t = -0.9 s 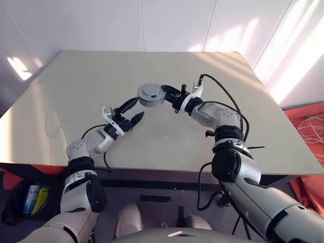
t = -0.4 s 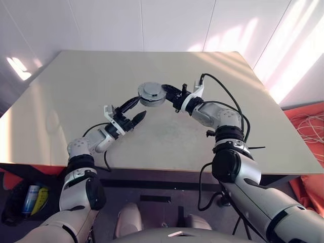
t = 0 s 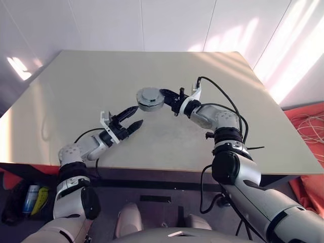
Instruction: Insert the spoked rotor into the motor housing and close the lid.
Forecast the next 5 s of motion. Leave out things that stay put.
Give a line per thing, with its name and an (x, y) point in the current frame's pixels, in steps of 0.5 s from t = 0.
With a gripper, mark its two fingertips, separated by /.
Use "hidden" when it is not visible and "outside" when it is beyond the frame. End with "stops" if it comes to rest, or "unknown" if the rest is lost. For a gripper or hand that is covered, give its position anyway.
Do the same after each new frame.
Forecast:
round silver motor housing: (150, 99) (150, 102) (153, 101) (153, 101) (149, 104) (150, 104) (150, 106) (139, 105) (94, 100) (95, 110) (96, 111)
left gripper: (138, 106)/(143, 120) (142, 98)/(146, 113) (140, 92)/(144, 108) (148, 94)/(150, 110) (153, 97)/(151, 114) (149, 97)/(148, 113) (150, 99)/(148, 113) (138, 99)/(136, 111) (92, 93)/(93, 105) (93, 103)/(94, 115) (90, 98)/(91, 114)
right gripper: (159, 90)/(160, 100) (158, 92)/(160, 102) (163, 91)/(164, 101) (162, 92)/(163, 101) (158, 94)/(159, 103) (158, 92)/(160, 102) (159, 88)/(162, 98) (163, 84)/(167, 94) (167, 87)/(171, 97) stops

